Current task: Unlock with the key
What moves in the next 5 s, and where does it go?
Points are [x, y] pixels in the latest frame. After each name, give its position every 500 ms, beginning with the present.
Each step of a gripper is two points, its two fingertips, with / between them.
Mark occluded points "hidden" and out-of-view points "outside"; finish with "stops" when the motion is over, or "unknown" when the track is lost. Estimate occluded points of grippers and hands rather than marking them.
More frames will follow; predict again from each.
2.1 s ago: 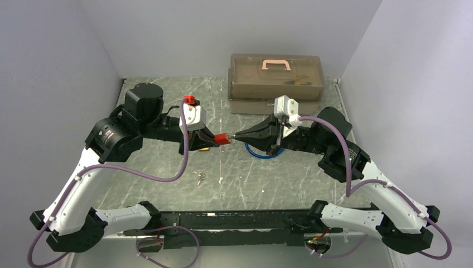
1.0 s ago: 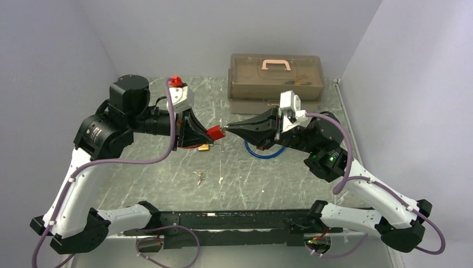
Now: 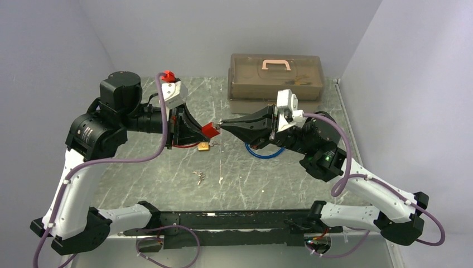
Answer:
red cable padlock: [208, 132] [211, 153] [213, 174] [213, 167] [213, 159] [214, 151] [212, 148] [209, 146] [208, 146] stops
small silver keys on a ring: [220, 125] [217, 145] [214, 165] [216, 157] [218, 149] [219, 141] [219, 139] [218, 136] [214, 136] [213, 138] [212, 139]
robot's left gripper: [211, 137]/[211, 138] [216, 128]/[215, 133] [214, 118]/[213, 142] [214, 132]/[214, 159] [221, 144]/[219, 157] [221, 148]/[221, 152] [220, 146]/[219, 150] [219, 143]/[218, 146] [216, 146]/[215, 150] [213, 150]/[213, 154] [212, 151]/[211, 155]
robot's right gripper: [216, 127]/[217, 126] [205, 149]/[206, 148] [212, 165]/[212, 165] [222, 147]/[222, 147] [221, 141]/[221, 140] [220, 138]/[220, 137] [222, 135]/[222, 135] [218, 134]/[218, 133] [213, 138]/[213, 137] [212, 145]/[213, 144] [211, 146]/[211, 145]

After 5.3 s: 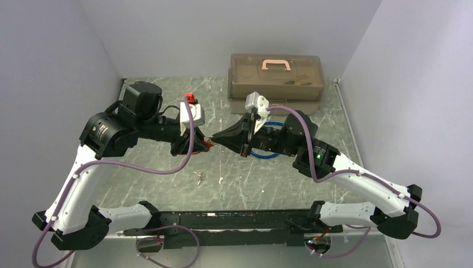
red cable padlock: [204, 144] [206, 135] [210, 131] [212, 133] hidden hidden hidden hidden hidden hidden hidden
small silver keys on a ring: [211, 141] [214, 135] [220, 132] [222, 135] [223, 137] [224, 137] [224, 138] [225, 138] hidden hidden hidden
robot's left gripper: [209, 144]/[209, 148] [207, 137]/[207, 142] [213, 126]/[214, 131] [217, 135]/[217, 140] stops
robot's right gripper: [210, 140]/[210, 140] [210, 137]/[211, 136] [223, 151]/[229, 136] [222, 140]/[227, 126] [223, 137]/[226, 127] [219, 135]/[219, 133] [221, 138]/[222, 134] [222, 136]/[222, 136] [220, 139]/[221, 138] [218, 143]/[219, 138] [218, 144]/[220, 137]

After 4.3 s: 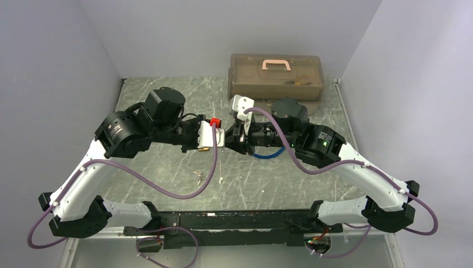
robot's left gripper: [215, 138]/[215, 143] [216, 138]/[215, 142] [217, 137]/[217, 142] [217, 138]/[217, 143] [217, 137]/[217, 142] [215, 131]/[215, 136] [219, 121]/[219, 126] [221, 120]/[221, 124] [223, 117]/[224, 122] [223, 118]/[223, 123] [223, 122]/[223, 127]
robot's right gripper: [218, 143]/[219, 138] [218, 143]/[220, 138] [219, 141]/[221, 134] [219, 139]/[220, 135] [221, 136]/[221, 135] [219, 130]/[219, 130] [224, 123]/[224, 122] [227, 121]/[227, 121] [231, 118]/[233, 117] [241, 114]/[243, 112] [234, 126]/[237, 120]

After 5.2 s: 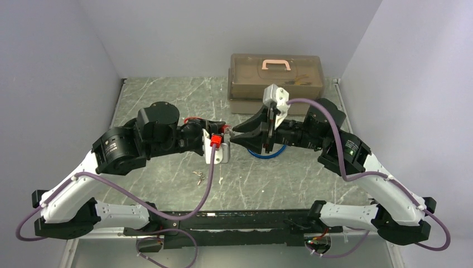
red cable padlock: [218, 128] hidden [225, 136] [225, 136] [224, 136] stops
robot's left gripper: [225, 126]/[225, 131] [229, 131]/[229, 136] [230, 136]/[230, 141] [230, 137]/[230, 142] [229, 137]/[228, 142] [229, 137]/[228, 143] [227, 144]/[226, 149] [227, 143]/[226, 149] [226, 140]/[225, 145] stops
robot's right gripper: [230, 138]/[232, 129] [235, 132]/[236, 129] [235, 138]/[238, 127] [231, 131]/[232, 130] [231, 135]/[232, 130] [233, 134]/[233, 133] [232, 142]/[232, 137] stops

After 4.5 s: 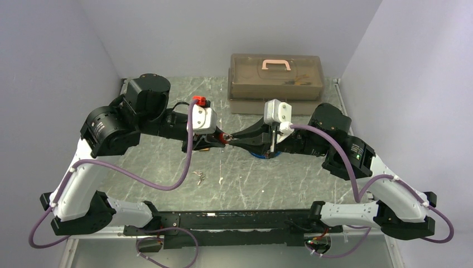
robot's right gripper: [229, 140]/[229, 137] [229, 140]/[229, 136] [230, 141]/[231, 133] [229, 139]/[230, 131] [228, 133]/[228, 133] [229, 133]/[229, 133] [230, 132]/[230, 132] [232, 131]/[232, 131] [233, 132]/[233, 131] [236, 133]/[236, 133] [238, 133]/[238, 133]

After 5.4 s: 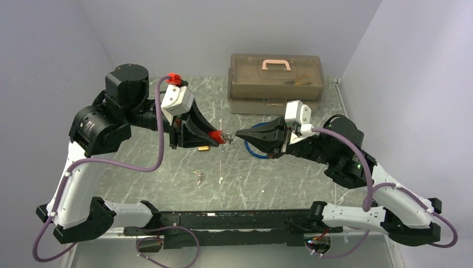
red cable padlock: [216, 137] [216, 135] [217, 135] [216, 134] [216, 130] [216, 122] stops
small silver keys on a ring: [228, 138] [227, 137] [227, 136] [227, 136] [227, 132] [227, 123] [226, 121] [226, 122] [227, 124] stops
robot's left gripper: [220, 138]/[219, 143] [220, 136]/[219, 141] [220, 136]/[219, 141] [220, 136]/[219, 141] [221, 133]/[220, 138] [222, 124]/[221, 129] stops
robot's right gripper: [236, 132]/[236, 132] [237, 132]/[238, 127] [229, 132]/[229, 132] [229, 132]/[229, 131] [228, 129]/[228, 129] [224, 120]/[224, 120] [224, 117]/[224, 117] [225, 120]/[227, 111] [228, 121]/[228, 117] [227, 121]/[229, 114] [228, 118]/[228, 118]

